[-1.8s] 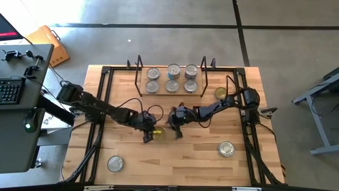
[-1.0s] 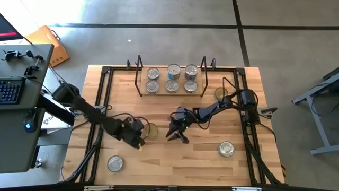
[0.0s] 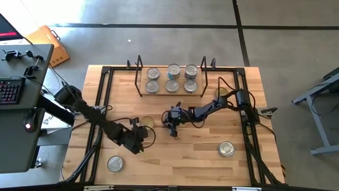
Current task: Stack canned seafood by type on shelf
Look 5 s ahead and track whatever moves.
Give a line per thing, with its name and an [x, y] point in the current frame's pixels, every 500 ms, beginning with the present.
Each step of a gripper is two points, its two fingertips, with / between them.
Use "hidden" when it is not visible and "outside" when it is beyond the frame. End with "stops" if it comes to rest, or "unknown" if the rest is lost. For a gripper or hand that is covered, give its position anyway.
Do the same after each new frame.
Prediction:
gold-lidded can: [147, 124] [148, 123] [149, 123] [149, 124] [149, 125] [150, 124] [150, 124] [151, 124] [152, 123] [156, 114] [163, 101]
robot's left gripper: [146, 132]/[147, 134] [146, 128]/[146, 133] [147, 129]/[147, 130] [148, 128]/[148, 128] [148, 128]/[148, 128] [151, 130]/[151, 130] [150, 126]/[150, 131] [149, 131]/[149, 131] [151, 130]/[151, 130] [158, 120]/[158, 120] [160, 91]/[160, 91]
robot's right gripper: [163, 127]/[163, 124] [163, 130]/[163, 127] [163, 130]/[163, 127] [163, 130]/[163, 127] [163, 130]/[163, 127] [163, 130]/[163, 127] [163, 130]/[163, 127] [166, 130]/[166, 127] [175, 127]/[175, 124] [179, 126]/[180, 123] [178, 126]/[178, 122]

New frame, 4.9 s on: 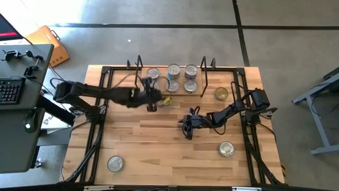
gold-lidded can: [162, 99] [167, 108] [168, 112] [167, 113] [167, 113] [167, 116] [169, 119] [170, 123] stops
robot's left gripper: [158, 91]/[158, 91] [166, 110]/[166, 110] [167, 107]/[167, 107] [167, 118]/[167, 119] [164, 116]/[163, 122] [165, 126]/[165, 127] [169, 129]/[169, 129] [171, 128]/[171, 128] [169, 125]/[169, 125] [169, 124]/[168, 129] [173, 117]/[172, 125]
robot's right gripper: [178, 126]/[178, 123] [178, 127]/[178, 123] [178, 129]/[178, 126] [178, 130]/[178, 127] [177, 133]/[177, 129] [172, 130]/[172, 125] [173, 134]/[169, 125] [174, 130]/[171, 122] [172, 127]/[171, 123] [169, 125]/[169, 121] [170, 125]/[170, 120]

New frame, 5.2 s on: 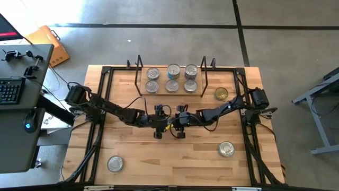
gold-lidded can: [168, 124] [167, 123] [164, 114] [159, 88] [155, 70] [154, 70] [155, 70] [154, 71] [153, 71] stops
robot's left gripper: [170, 117]/[170, 125] [167, 121]/[167, 126] [161, 114]/[161, 119] [163, 76]/[163, 80] [156, 67]/[155, 70] [153, 66]/[153, 70] [157, 71]/[156, 77] [156, 70]/[155, 79] [151, 68]/[150, 77] [152, 66]/[152, 75] [173, 93]/[173, 100]
robot's right gripper: [170, 125]/[170, 121] [171, 126]/[171, 120] [182, 130]/[182, 123] [188, 130]/[189, 123] [186, 130]/[188, 124] [186, 130]/[188, 124] [186, 130]/[188, 124] [186, 130]/[188, 124] [186, 130]/[188, 124] [185, 129]/[187, 123] [203, 128]/[204, 122]

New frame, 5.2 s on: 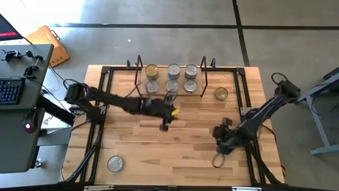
silver pull-tab can: [226, 149] [219, 143] [211, 137] [203, 132] [191, 130] [189, 130] [186, 127] [184, 123] [174, 119] [171, 110] [172, 90]
robot's left gripper: [180, 110]/[179, 116] [175, 117]/[176, 122] [175, 115]/[176, 120] [176, 121]/[177, 125] [178, 125]/[178, 129] [182, 130]/[180, 135] [185, 132]/[183, 135] [181, 130]/[181, 130] [173, 126]/[173, 126] [170, 116]/[170, 116] [174, 93]/[174, 93]
robot's right gripper: [213, 137]/[215, 130] [223, 153]/[225, 147] [203, 141]/[203, 139] [209, 130]/[210, 128] [185, 124]/[185, 123] [192, 127]/[193, 125] [194, 126]/[194, 124] stops

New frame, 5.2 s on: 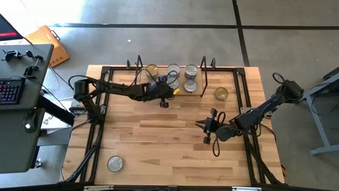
plain silver can: [115, 164] [115, 164] [115, 164] [115, 164] [115, 164] [115, 164] [150, 128] [161, 126] [166, 125] [165, 125] [168, 124]
robot's left gripper: [173, 89]/[173, 89] [173, 88]/[173, 90] [173, 90]/[173, 94] [160, 117]/[160, 120] [123, 147]/[125, 150] [120, 157]/[121, 159] [156, 136]/[157, 139] [161, 121]/[162, 122] [174, 131]/[174, 131] [164, 127]/[163, 133] [166, 130]/[166, 130]
robot's right gripper: [195, 124]/[196, 122] [195, 124]/[196, 122] [196, 123]/[197, 121] [195, 122]/[195, 121] [190, 128]/[190, 127] [190, 129]/[190, 127] [189, 128]/[190, 127] [189, 127]/[189, 126] [187, 127]/[187, 126] [186, 127]/[187, 125] [183, 127]/[184, 124]

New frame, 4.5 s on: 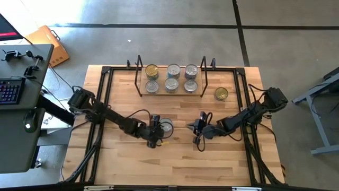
plain silver can: [165, 125] [168, 124] [168, 124] [168, 124] [170, 123] [176, 117] [182, 104] [188, 91] [190, 86] stops
robot's left gripper: [164, 127]/[163, 133] [166, 130]/[166, 130] [169, 131]/[169, 131] [168, 126]/[168, 126] [168, 127]/[168, 127] [162, 123]/[162, 123] stops
robot's right gripper: [186, 127]/[187, 125] [183, 127]/[184, 124] [180, 132]/[179, 123] [176, 131]/[173, 124] [170, 128]/[168, 122] [180, 115]/[180, 111] [190, 92]/[191, 88] [193, 88]/[194, 83] [193, 90]/[194, 84] [192, 92]/[194, 85] [194, 89]/[196, 82]

